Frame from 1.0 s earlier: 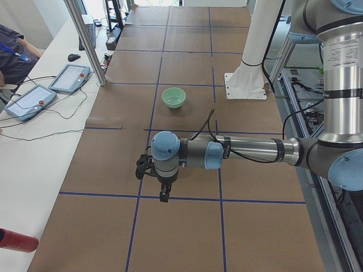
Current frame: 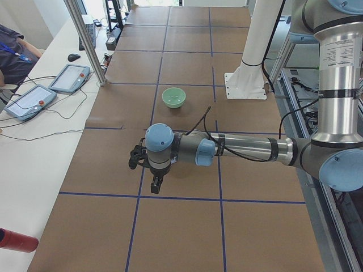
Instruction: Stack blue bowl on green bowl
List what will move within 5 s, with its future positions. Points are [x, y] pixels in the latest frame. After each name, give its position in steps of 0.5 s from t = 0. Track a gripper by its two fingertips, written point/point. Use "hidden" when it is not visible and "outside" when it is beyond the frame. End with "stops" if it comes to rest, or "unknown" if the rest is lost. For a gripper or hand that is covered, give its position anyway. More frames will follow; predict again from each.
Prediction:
blue bowl: [167, 155] [167, 155] [167, 155] [166, 155] [166, 150] [165, 137] [163, 100] [169, 97] [173, 95] stops
black robot gripper: [154, 193]/[160, 181] [159, 184]/[163, 173] [164, 176]/[165, 166] [166, 169]/[167, 163] [167, 162]/[167, 159] [166, 148]/[166, 145] [168, 109]/[167, 107] [175, 104]/[174, 102] [179, 102]/[177, 99] [180, 104]/[176, 99] [179, 110]/[175, 103]

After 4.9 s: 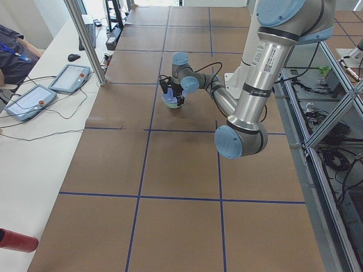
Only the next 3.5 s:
black robot gripper: [180, 105]/[175, 98] [173, 134]/[171, 126] [166, 164]/[167, 154] [158, 194]/[163, 181] [160, 200]/[165, 187] [162, 206]/[166, 193] stops

